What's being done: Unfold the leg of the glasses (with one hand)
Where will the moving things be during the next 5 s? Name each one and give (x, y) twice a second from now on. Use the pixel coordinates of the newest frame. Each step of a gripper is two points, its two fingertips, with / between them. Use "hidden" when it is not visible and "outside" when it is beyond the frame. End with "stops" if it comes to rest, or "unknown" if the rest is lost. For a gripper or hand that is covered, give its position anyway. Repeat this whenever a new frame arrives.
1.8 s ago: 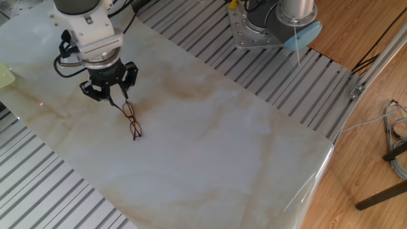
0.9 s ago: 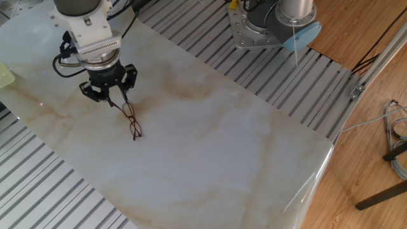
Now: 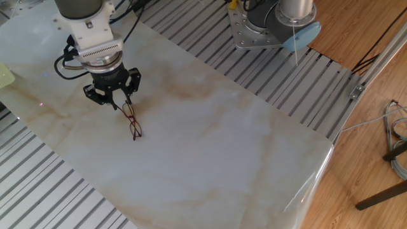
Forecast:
gripper: (129, 102)/(115, 108) (131, 104)/(117, 110) (132, 108)/(118, 113) (135, 112)/(120, 117) (136, 114)/(121, 119) (136, 110)/(121, 116) (133, 108)/(119, 114) (128, 108)/(113, 114) stops

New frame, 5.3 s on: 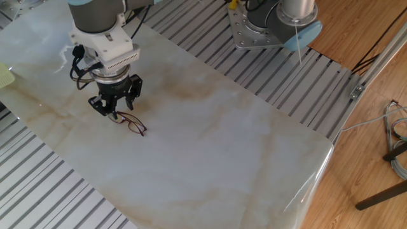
gripper: (130, 109)/(115, 117) (131, 108)/(117, 117) (131, 109)/(117, 117) (132, 112)/(117, 121) (133, 112)/(118, 120) (134, 113)/(119, 121) (133, 116)/(119, 124) (134, 117)/(120, 125) stops

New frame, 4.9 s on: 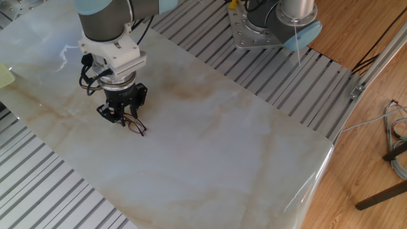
dark red eyeglasses: (128, 122) (128, 122) (128, 122) (127, 121) (127, 118) (127, 114) (126, 112) (127, 108) (128, 104) (127, 102) (132, 97)
gripper: (134, 117)/(122, 124) (134, 118)/(123, 124) (130, 120)/(128, 121) (129, 119)/(128, 119) (128, 114)/(128, 114) (128, 108)/(127, 108) (127, 106)/(127, 107) (128, 103)/(128, 103) (129, 97)/(129, 97) (130, 94)/(129, 94) (135, 90)/(134, 90)

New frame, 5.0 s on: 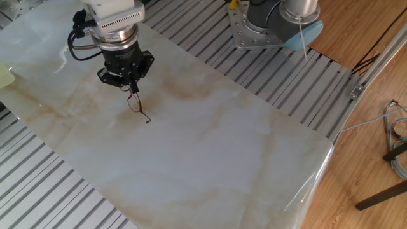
dark red eyeglasses: (132, 97) (134, 99) (136, 102) (139, 105) (142, 111) (142, 117) (141, 121) (141, 125) (141, 127) (141, 128) (125, 128)
gripper: (135, 90)/(134, 90) (137, 92)/(137, 92) (139, 93)/(138, 94) (143, 95)/(143, 96) (144, 102)/(144, 103) (146, 108)/(146, 108) (145, 114)/(144, 114) (144, 116)/(143, 116) (144, 118)/(144, 119) (152, 115)/(135, 124) (152, 114)/(132, 123)

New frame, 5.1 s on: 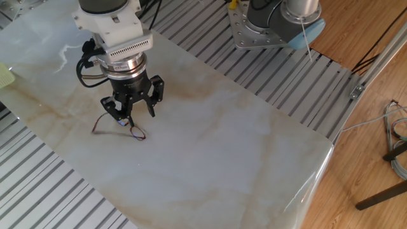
dark red eyeglasses: (120, 127) (114, 136) stops
gripper: (152, 114)/(132, 123) (151, 112)/(132, 121) (149, 111)/(132, 119) (137, 114)/(134, 115) (130, 106)/(129, 107) (128, 105)/(127, 105) (123, 108)/(123, 108) (119, 105)/(118, 105) (112, 119)/(112, 119) (109, 126)/(108, 126) (108, 136)/(108, 136)

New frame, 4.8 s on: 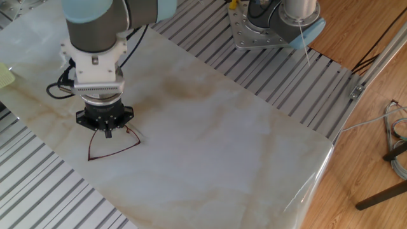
gripper: (109, 134)/(108, 135) (107, 136)/(107, 136) (106, 141)/(105, 141) (107, 142)/(106, 142) (111, 147)/(110, 147) (115, 151)/(114, 151) (116, 151)/(115, 151) (113, 149)/(112, 149) (112, 149)/(111, 149) (116, 153)/(115, 153) (119, 156)/(118, 156)

